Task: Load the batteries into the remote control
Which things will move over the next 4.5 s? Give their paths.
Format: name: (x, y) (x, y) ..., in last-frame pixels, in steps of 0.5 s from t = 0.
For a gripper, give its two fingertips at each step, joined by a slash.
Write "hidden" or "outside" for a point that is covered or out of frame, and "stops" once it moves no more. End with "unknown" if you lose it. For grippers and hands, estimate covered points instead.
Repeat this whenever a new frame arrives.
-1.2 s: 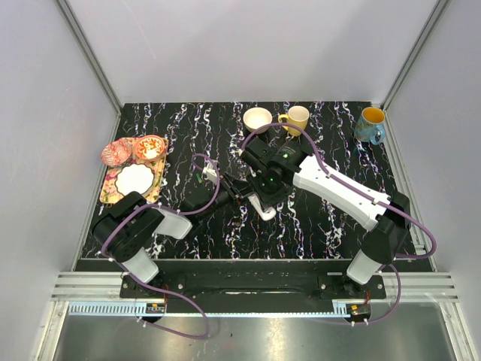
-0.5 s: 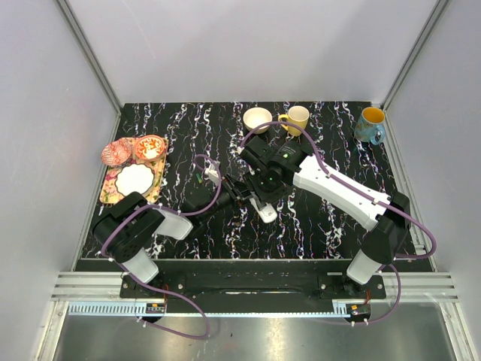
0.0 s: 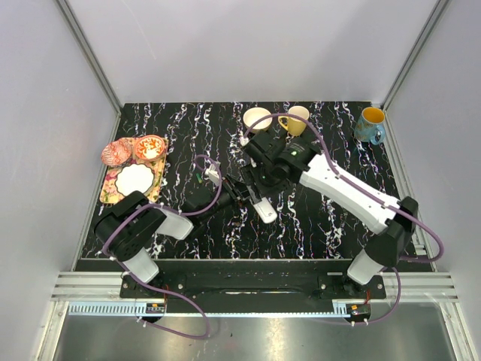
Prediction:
white remote control: (260, 202) (258, 205) (255, 205) (255, 203) (255, 204) (262, 203) (284, 187) (304, 172) stops
left gripper: (256, 191)/(253, 197) (262, 193)/(254, 198) (261, 192)/(253, 196) (262, 190)/(254, 196) (261, 190)/(254, 195) (256, 186)/(249, 193) (237, 191)/(227, 203) (219, 195)/(206, 212) stops
right gripper: (253, 198)/(259, 200) (265, 195)/(268, 199) (253, 206)/(260, 208) (251, 211)/(259, 213) (252, 215)/(260, 215) (256, 213)/(263, 213) (266, 192)/(276, 193) (276, 172)/(287, 176) (280, 175)/(292, 182) (281, 179)/(294, 180)

